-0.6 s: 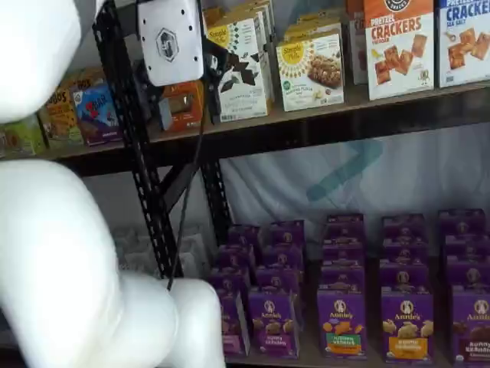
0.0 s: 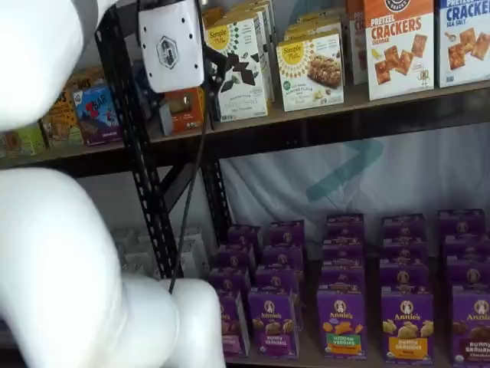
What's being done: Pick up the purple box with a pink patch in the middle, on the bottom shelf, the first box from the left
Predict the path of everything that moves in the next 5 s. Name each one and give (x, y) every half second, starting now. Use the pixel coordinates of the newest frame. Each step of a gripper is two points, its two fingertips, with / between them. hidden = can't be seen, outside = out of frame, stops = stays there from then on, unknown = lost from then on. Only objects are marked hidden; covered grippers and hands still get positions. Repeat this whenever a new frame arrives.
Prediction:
gripper: (168, 128)/(212, 123) (178, 159)/(220, 155) (186, 196)/(227, 195) (195, 236)/(234, 234) (200, 264)/(237, 262) (204, 288)/(239, 286) (205, 304)/(239, 303) (202, 316)/(235, 316) (198, 318)/(230, 319) (208, 309)/(238, 310) (211, 309)/(239, 310)

